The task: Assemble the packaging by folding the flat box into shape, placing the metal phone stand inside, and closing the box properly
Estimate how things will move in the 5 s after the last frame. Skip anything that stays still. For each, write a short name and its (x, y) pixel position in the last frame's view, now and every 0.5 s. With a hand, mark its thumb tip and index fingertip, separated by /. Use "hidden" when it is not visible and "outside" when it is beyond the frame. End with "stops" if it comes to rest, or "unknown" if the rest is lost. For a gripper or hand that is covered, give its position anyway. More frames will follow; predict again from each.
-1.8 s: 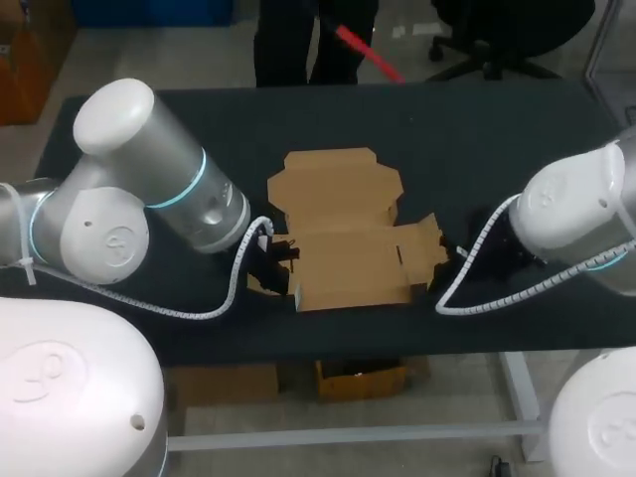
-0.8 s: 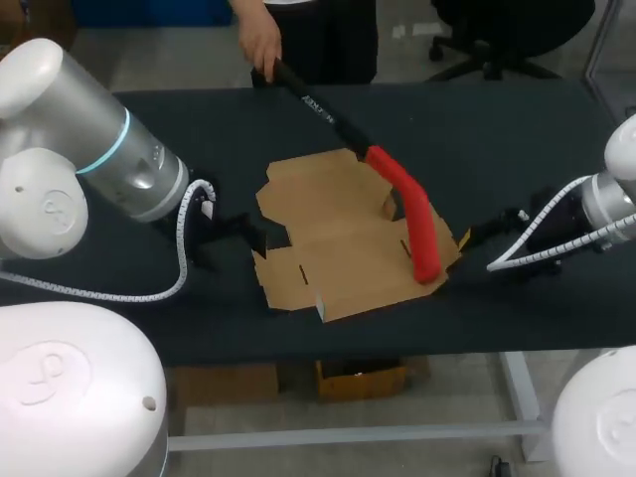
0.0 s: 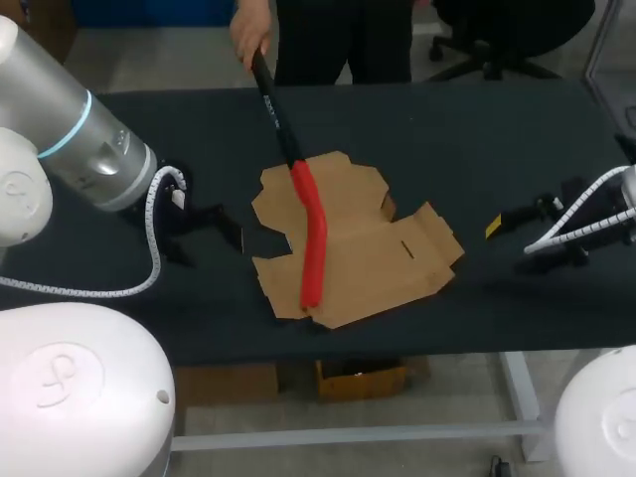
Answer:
flat brown cardboard box: (350, 242) (352, 240) (329, 215) (307, 191) (289, 170) (286, 168) (284, 166) stops
black and red hockey stick: (290, 159) (356, 80) (282, 54) (208, 28) (160, 9) (213, 17) (266, 24) (315, 32) (306, 32) (314, 30) (313, 30)
human hand on the left: (265, 54)/(248, 71) (302, 4)/(296, 16) outside outside outside outside outside outside outside outside outside
human hand on the right: (415, 5)/(420, 12) (438, 6)/(447, 9) (368, 39)/(370, 36) (297, 71)/(293, 62) (240, 97)/(232, 83) outside outside outside outside outside outside
robot's left gripper: (212, 250) (212, 249) (212, 249) (212, 249) (212, 249) (214, 246) (221, 241) (229, 230) (232, 228) (239, 229) (247, 228)
robot's right gripper: (510, 252) (510, 253) (510, 253) (510, 253) (511, 243) (511, 236) (514, 228) (513, 225) (513, 225) (503, 212) (501, 211)

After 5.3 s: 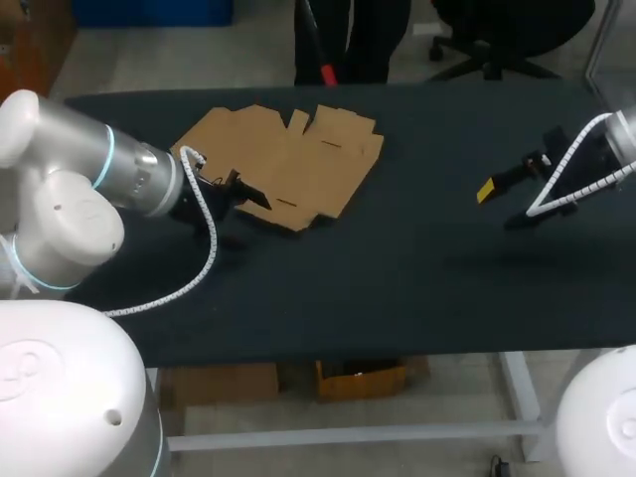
flat brown cardboard box: (282, 164) (282, 164) (282, 164) (282, 164) (281, 164) (293, 171) (308, 180) (317, 186) (317, 187) (317, 188) (323, 197)

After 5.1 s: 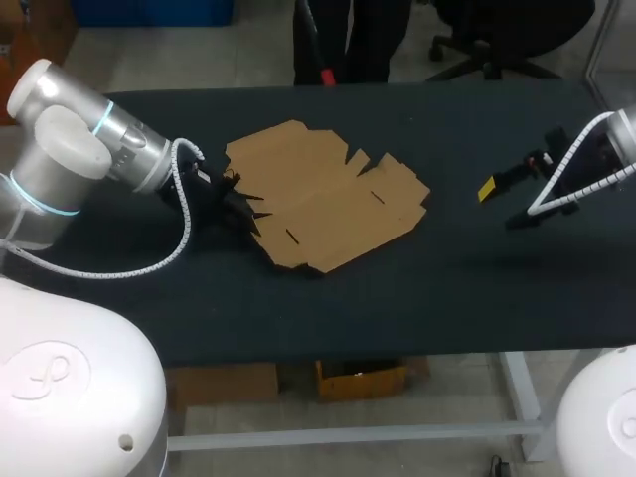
flat brown cardboard box: (324, 199) (336, 214) (337, 219) (338, 224) (339, 227) (339, 227) (339, 227) (339, 227) (341, 229) (344, 234) (346, 235)
black and red hockey stick: (313, 33) (312, 35) (311, 35) (310, 36) (306, 35) (285, 35) (245, 35) (211, 33) (273, 21) (283, 12) (297, 10)

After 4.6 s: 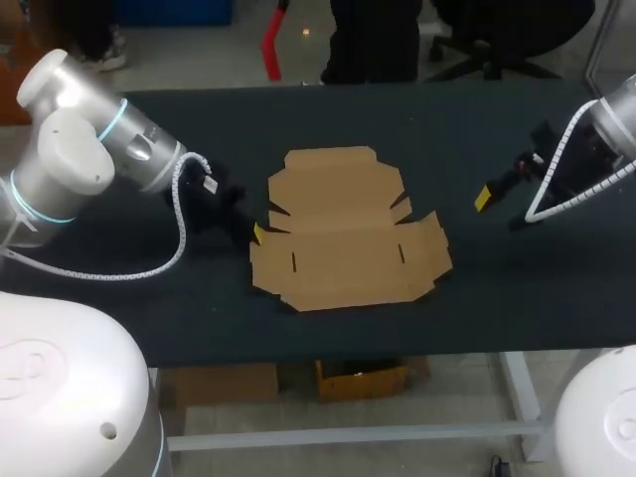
black and red hockey stick: (281, 10) (301, 10) (315, 10) (309, 8) (308, 8) (322, 6) (323, 6) (342, 11) (383, 26) (440, 34) (436, 32)
robot's left gripper: (253, 237) (256, 234) (255, 234) (252, 234) (239, 219) (234, 204) (236, 205) (236, 205) (236, 205) (245, 199) (249, 203)
robot's right gripper: (502, 215) (502, 215) (502, 215) (502, 215) (503, 211) (507, 185) (498, 175) (497, 174) (497, 174) (483, 179) (460, 185)

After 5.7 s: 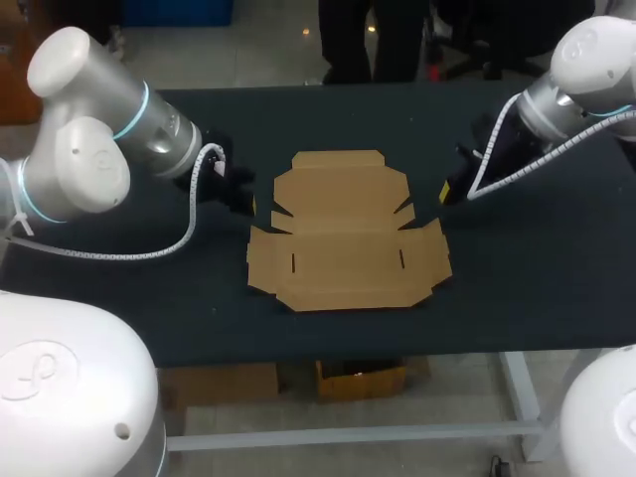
black and red hockey stick: (430, 30) (366, 32) (275, 12) (230, 6) hidden hidden hidden hidden hidden hidden hidden
robot's left gripper: (249, 207) (249, 205) (251, 207) (255, 212) (259, 213) (263, 217) (265, 218) (266, 219) (265, 220) (268, 219) (272, 219)
robot's right gripper: (450, 199) (451, 205) (440, 205) (435, 206) (433, 208) (432, 212) (428, 212) (422, 215) (419, 215) (414, 214) (413, 213)

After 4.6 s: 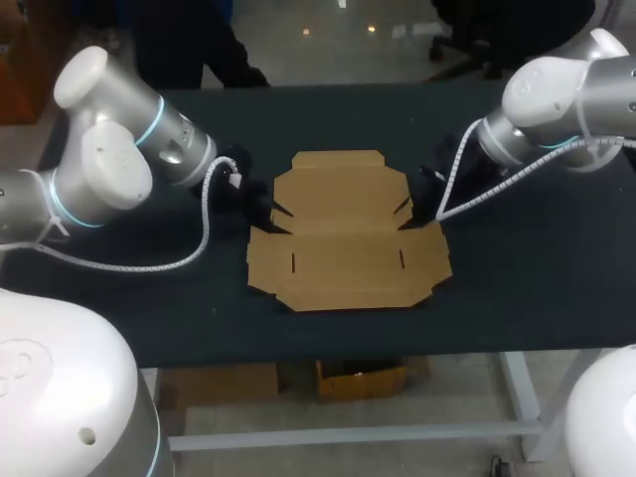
robot's left gripper: (269, 219) (273, 218) (276, 217) (282, 217) (286, 218) (285, 217) (285, 217) (291, 217) (297, 216) (301, 217) (305, 220)
robot's right gripper: (414, 214) (412, 214) (411, 212) (409, 214) (409, 216) (409, 215) (409, 215) (405, 214) (403, 215) (400, 218) (395, 221)

